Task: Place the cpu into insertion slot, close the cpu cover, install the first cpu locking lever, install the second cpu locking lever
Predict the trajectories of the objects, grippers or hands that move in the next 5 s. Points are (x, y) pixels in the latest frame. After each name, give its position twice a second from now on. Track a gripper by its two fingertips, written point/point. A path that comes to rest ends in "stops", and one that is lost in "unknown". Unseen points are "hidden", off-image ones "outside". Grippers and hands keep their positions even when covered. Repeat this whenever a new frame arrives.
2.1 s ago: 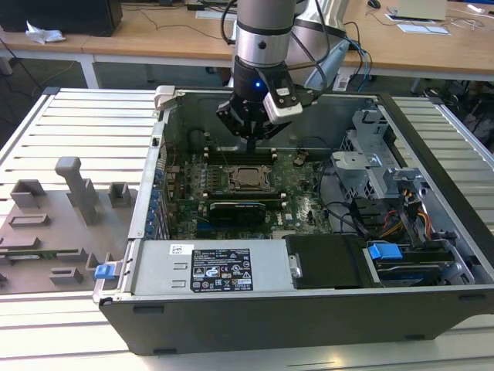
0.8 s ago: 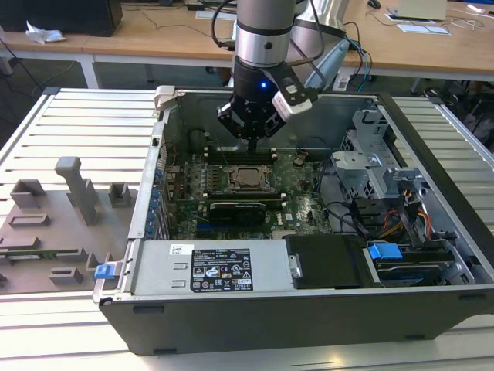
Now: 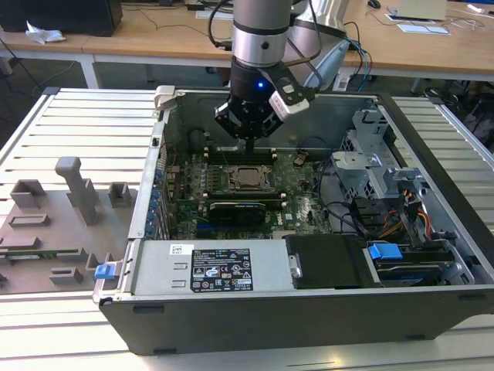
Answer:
gripper: (248, 154)/(248, 154) (239, 154)/(238, 154) (230, 154)/(230, 154) (223, 154)/(223, 154) (214, 154)/(213, 154) (206, 154)/(206, 154) (202, 155)/(202, 155) (204, 155)/(203, 156) (210, 153)/(210, 153) (210, 148)/(210, 148) (214, 148)/(214, 148)

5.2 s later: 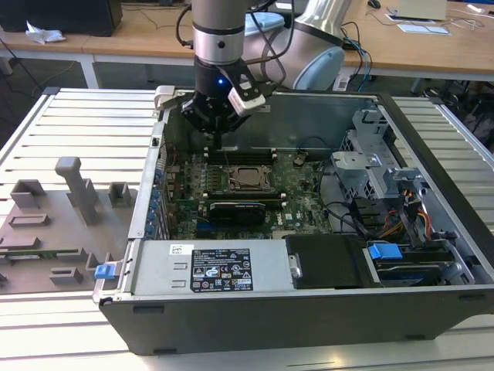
metal CPU locking lever: (225, 154) (229, 153) (235, 155) (245, 159) (245, 159) (245, 159) (245, 159) (245, 159) (245, 160) stops
gripper: (218, 148)/(217, 148) (225, 148)/(224, 148) (228, 150)/(228, 150) (230, 153)/(229, 153) (231, 154)/(231, 154) (233, 154)/(232, 154) (235, 155)/(235, 155) (240, 156)/(240, 156) (245, 157)/(245, 157) (250, 158)/(250, 158) (254, 159)/(254, 159)

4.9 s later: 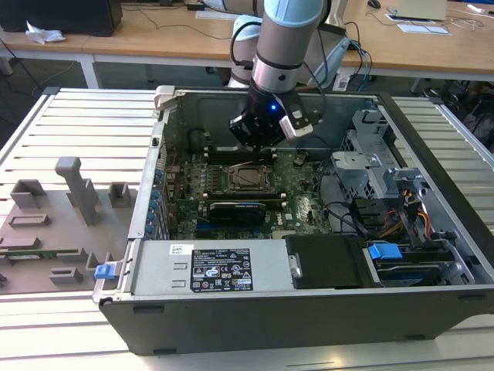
gripper: (254, 159)/(254, 159) (255, 161)/(254, 161) (256, 163)/(255, 163) (256, 164)/(256, 164) (257, 165)/(256, 165) (257, 164)/(257, 164) (257, 164)/(257, 164) (257, 170)/(257, 170) (257, 176)/(257, 176) (257, 177)/(257, 177) (258, 171)/(258, 171)

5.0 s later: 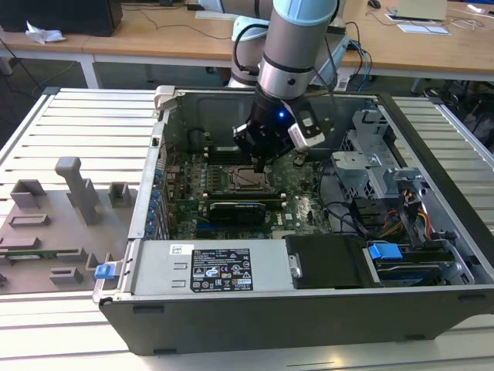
gripper: (258, 171)/(258, 171) (259, 165)/(259, 165) (260, 160)/(259, 160) (261, 152)/(260, 152) (261, 151)/(261, 151) (261, 151)/(261, 151) (261, 151)/(261, 151) (272, 151)/(271, 151) (273, 158)/(273, 158) (270, 174)/(269, 174) (257, 179)/(257, 179)

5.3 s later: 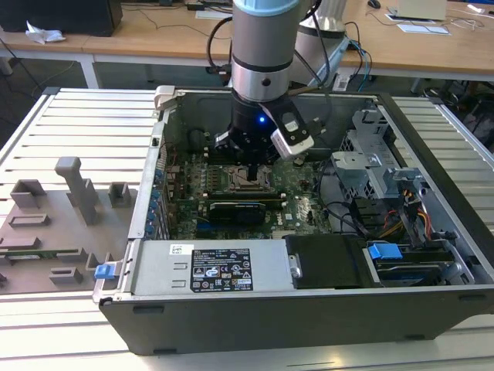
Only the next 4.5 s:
metal CPU locking lever: (246, 179) (246, 179) (246, 180) (246, 183) (245, 186) (245, 190) stops
gripper: (251, 178)/(251, 178) (247, 177)/(247, 177) (238, 177)/(238, 177) (233, 181)/(232, 181) (231, 187)/(230, 187) (227, 191)/(227, 191) (226, 191)/(226, 191) (226, 191)/(225, 191) (225, 190)/(225, 190) (226, 186)/(225, 186)

